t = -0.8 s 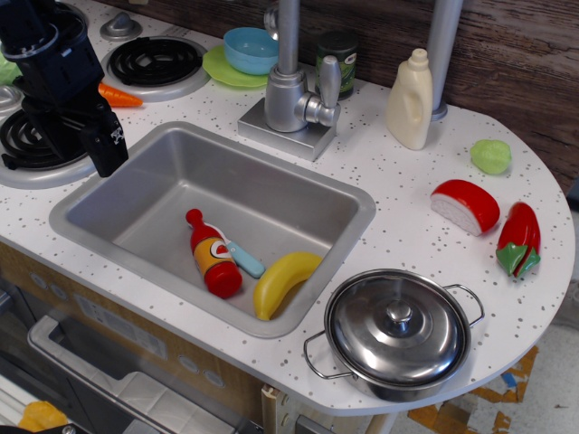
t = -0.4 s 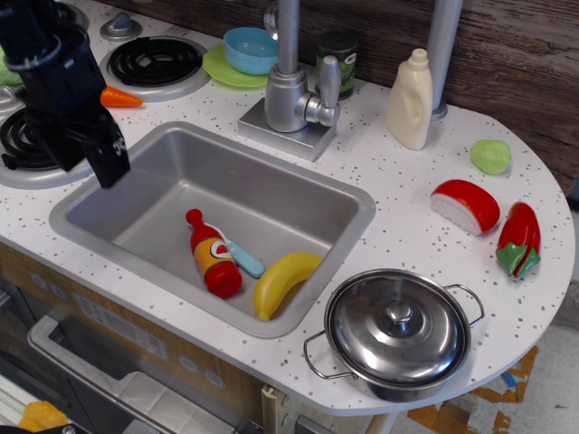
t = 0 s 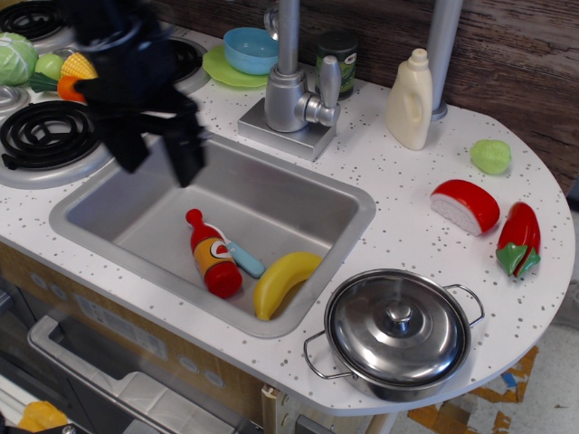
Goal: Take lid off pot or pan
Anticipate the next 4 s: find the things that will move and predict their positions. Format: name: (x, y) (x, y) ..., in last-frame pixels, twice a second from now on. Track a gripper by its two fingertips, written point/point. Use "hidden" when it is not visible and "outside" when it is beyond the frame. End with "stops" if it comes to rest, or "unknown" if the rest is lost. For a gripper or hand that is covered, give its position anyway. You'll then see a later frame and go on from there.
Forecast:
steel pot lid: (397, 327) (397, 327) (397, 327) (397, 327) (396, 326) (389, 309) (373, 244) (373, 222) (390, 227)
steel pot with two handles: (397, 335) (397, 335) (397, 335) (397, 334) (396, 332) (388, 332) (379, 334) stops
black robot gripper: (131, 171)/(185, 185) (239, 210)/(308, 226) (347, 250)/(432, 266) (357, 279)/(424, 292) (366, 309)/(417, 318) (371, 305)/(409, 308) (361, 235)/(394, 237) (359, 215)/(384, 218) (358, 203)/(403, 212)

